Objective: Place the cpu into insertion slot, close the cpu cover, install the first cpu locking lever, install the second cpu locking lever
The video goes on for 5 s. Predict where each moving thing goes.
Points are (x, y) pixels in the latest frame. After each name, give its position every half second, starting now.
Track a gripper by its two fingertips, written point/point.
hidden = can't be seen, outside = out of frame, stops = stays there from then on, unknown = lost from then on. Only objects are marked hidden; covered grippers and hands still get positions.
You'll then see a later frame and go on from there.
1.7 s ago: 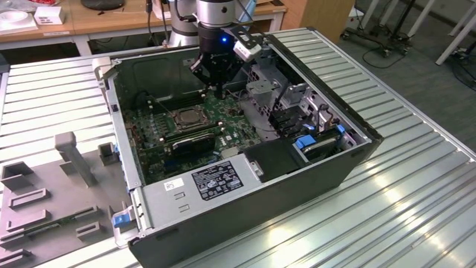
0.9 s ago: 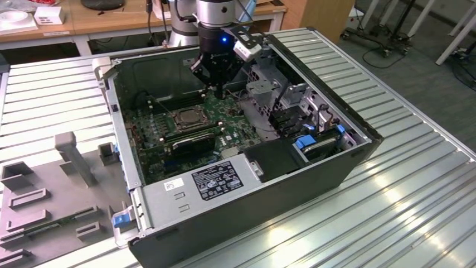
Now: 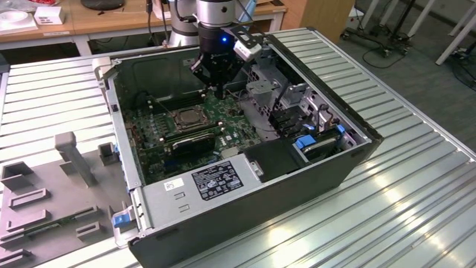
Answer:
gripper: (220, 99)/(219, 99) (220, 99)/(219, 99) (220, 99)/(220, 99) (220, 99)/(220, 99) (220, 99)/(219, 99) (218, 100)/(217, 100) (214, 100)/(214, 100) (209, 101)/(209, 101) stops

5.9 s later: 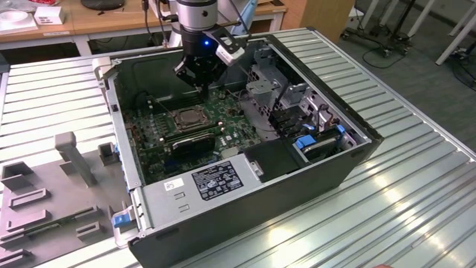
gripper: (205, 98)/(205, 98) (204, 98)/(203, 98) (198, 99)/(198, 99) (192, 100)/(191, 101) (185, 102)/(185, 102) (183, 103)/(183, 103) (183, 103)/(183, 103) (180, 104)/(179, 104) (175, 106)/(175, 106) (173, 107)/(172, 107) (169, 108)/(168, 108)

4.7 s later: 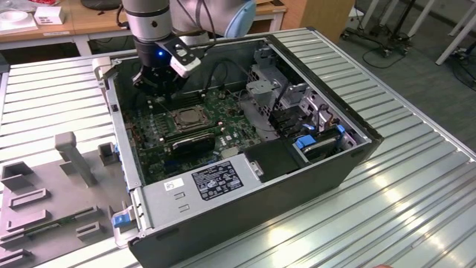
gripper: (171, 107)/(171, 107) (167, 109)/(167, 109) (167, 109)/(166, 109) (166, 107)/(166, 107) (165, 107)/(165, 107) (160, 108)/(160, 108) (157, 110)/(156, 110) stops

